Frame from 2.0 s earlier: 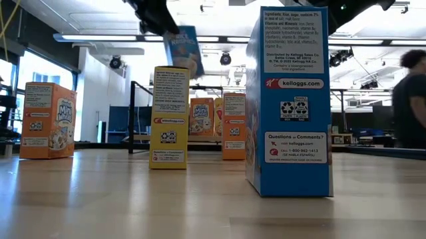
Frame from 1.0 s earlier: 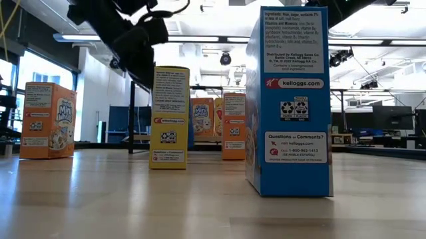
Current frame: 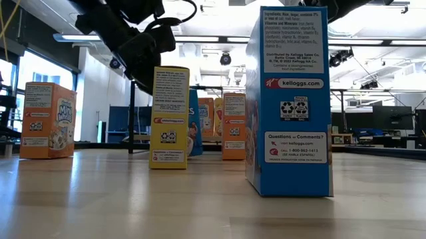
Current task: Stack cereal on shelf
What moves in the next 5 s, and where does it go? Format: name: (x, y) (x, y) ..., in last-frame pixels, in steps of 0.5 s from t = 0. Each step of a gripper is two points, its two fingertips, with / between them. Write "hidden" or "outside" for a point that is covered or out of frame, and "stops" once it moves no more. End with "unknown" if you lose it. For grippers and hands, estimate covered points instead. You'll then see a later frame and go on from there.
blue Rice Krispies box: (182, 123) (184, 125) (184, 125) (184, 125) (184, 125) (184, 125) (189, 107) (201, 59) (236, 87) hidden hidden
robot's left gripper: (173, 103)/(173, 100) (179, 96)/(180, 90) (180, 53)/(178, 44) (150, 37)/(148, 29) (141, 54)/(139, 49) (139, 62)/(138, 58) stops
robot's right gripper: (269, 39)/(269, 39) (268, 36)/(268, 36) (263, 30)/(263, 33) (216, 36)/(219, 47) (184, 75)/(189, 82) (184, 94)/(189, 100) (184, 100)/(186, 103) (199, 38)/(198, 41) (242, 80)/(242, 82) (252, 99)/(252, 100) (253, 100)/(253, 100)

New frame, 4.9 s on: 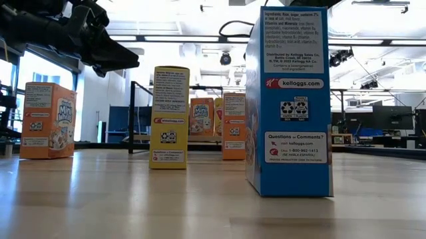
orange Mini-Wheats box: (234, 126) (234, 126) (234, 126) (234, 126) (234, 126) (234, 126) (234, 126) (234, 126) (229, 126) (223, 126) (221, 126)
robot's left gripper: (139, 64)/(138, 59) (139, 64)/(138, 59) (140, 68)/(139, 63) (140, 68)/(139, 63) (142, 66)/(141, 64) (142, 66)/(142, 66) (142, 67)/(142, 67) stops
robot's right gripper: (253, 100)/(253, 100) (250, 87)/(251, 86) (268, 96)/(268, 96) (262, 100)/(262, 100) (262, 82)/(262, 82) (246, 66)/(256, 73) (226, 89)/(250, 99) (217, 101)/(243, 111) (224, 107)/(242, 113) (213, 72)/(225, 78) (215, 100)/(234, 104)

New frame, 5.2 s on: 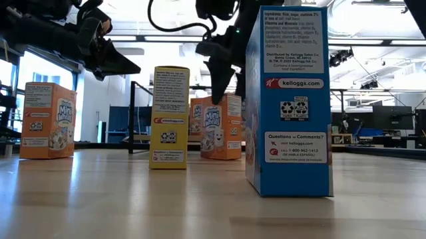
orange Mini-Wheats box: (221, 126) (215, 120) (209, 116) (203, 114) (197, 111) (197, 113) stops
robot's right gripper: (215, 103)/(234, 107) (215, 102)/(224, 105) (195, 66)/(200, 68) (198, 90)/(200, 89) (196, 95)/(198, 94) (195, 97)/(198, 95) (196, 73)/(200, 70) (196, 82)/(196, 82) (202, 107)/(202, 107) (202, 102)/(202, 102) (193, 71)/(197, 75)

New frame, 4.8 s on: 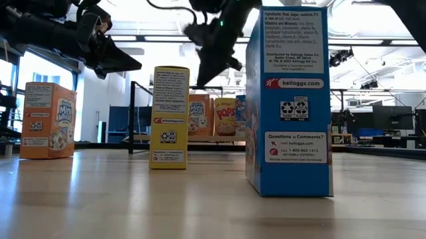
yellow Corn Pops box: (170, 118) (170, 118) (170, 118) (175, 118) (181, 118) (186, 118) stops
robot's right gripper: (198, 86)/(198, 86) (176, 49)/(205, 72) (161, 71)/(200, 93) (154, 77)/(194, 100) (165, 89)/(195, 105) (169, 51)/(187, 65) (209, 65)/(216, 70) (190, 37)/(211, 55) (177, 70)/(207, 83) (174, 79)/(198, 89) (169, 76)/(199, 89)

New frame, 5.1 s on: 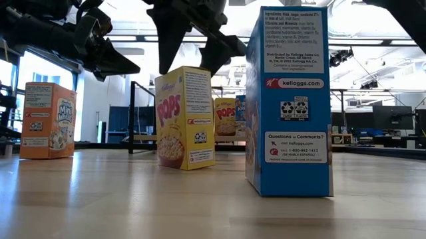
yellow Corn Pops box: (185, 118) (188, 118) (187, 118) (189, 112) (203, 95) (223, 109) (221, 109) (223, 111) stops
robot's right gripper: (168, 75)/(199, 89) (171, 64)/(201, 79) (176, 83)/(206, 96) (181, 84)/(195, 91) (214, 79)/(217, 80) (224, 95)/(225, 94) (221, 94)/(223, 94) (223, 95)/(225, 95) (219, 86)/(222, 85) (248, 82)/(259, 83) (249, 101)/(261, 100)

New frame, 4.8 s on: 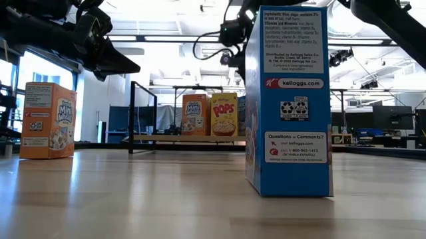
robot's right gripper: (250, 96)/(262, 95) (248, 102)/(257, 102) (255, 102)/(258, 102) (263, 102)/(263, 102) (255, 102)/(256, 101) (244, 80)/(246, 79) (227, 103)/(228, 103) (225, 115)/(225, 115) (225, 113)/(225, 113) (228, 87)/(228, 87) (247, 89)/(253, 89)

